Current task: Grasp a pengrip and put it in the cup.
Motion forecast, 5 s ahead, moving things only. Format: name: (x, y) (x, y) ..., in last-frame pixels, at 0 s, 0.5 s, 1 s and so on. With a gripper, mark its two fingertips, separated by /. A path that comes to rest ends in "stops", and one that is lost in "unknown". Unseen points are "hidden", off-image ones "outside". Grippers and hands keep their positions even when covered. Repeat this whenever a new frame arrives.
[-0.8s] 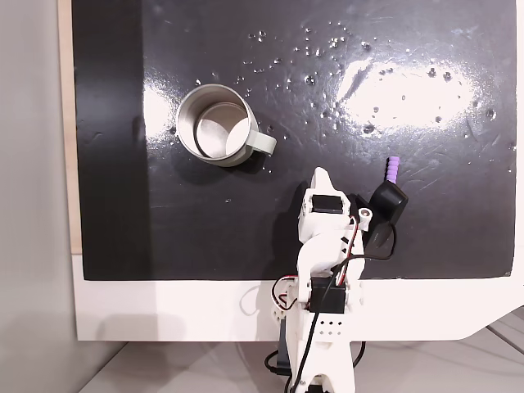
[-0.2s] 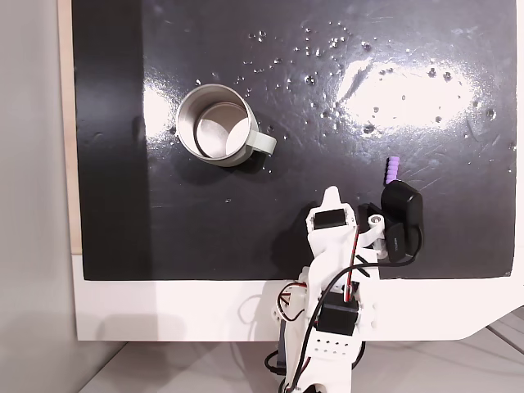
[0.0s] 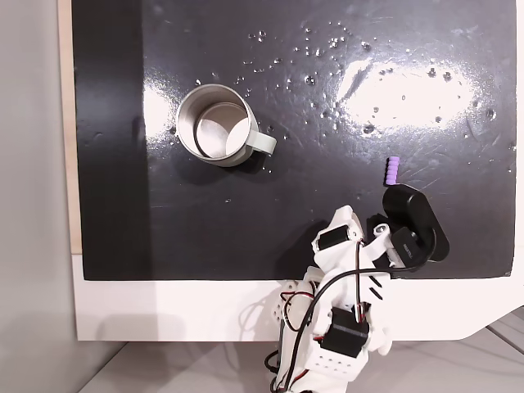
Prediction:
gripper: (356, 218)/(356, 218) (408, 253)/(406, 251) (441, 236)/(403, 224) (458, 209)/(419, 198) (422, 192)/(382, 176) (410, 183)/(376, 167) (403, 178)/(400, 177) (399, 164)/(399, 164) (324, 184)/(323, 183) (258, 202)/(257, 202) (211, 176)/(210, 175)

